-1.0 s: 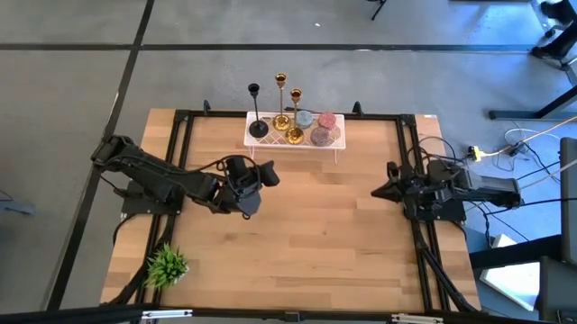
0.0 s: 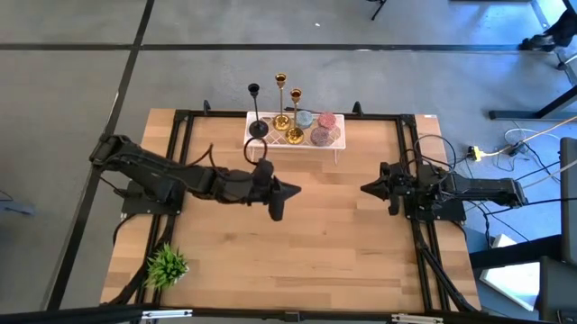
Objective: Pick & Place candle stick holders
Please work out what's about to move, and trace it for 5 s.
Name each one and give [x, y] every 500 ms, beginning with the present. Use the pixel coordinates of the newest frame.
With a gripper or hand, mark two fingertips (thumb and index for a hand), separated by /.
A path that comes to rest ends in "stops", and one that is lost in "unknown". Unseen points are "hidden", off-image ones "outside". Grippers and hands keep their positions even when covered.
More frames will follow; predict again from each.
passerby's hand: outside outside outside outside outside outside outside outside [74, 47]/[84, 41] [94, 84]/[103, 81] outside
robot's left gripper: [300, 188]/[300, 188] [288, 194]/[288, 194] [248, 182]/[248, 182] [238, 182]/[238, 182] stops

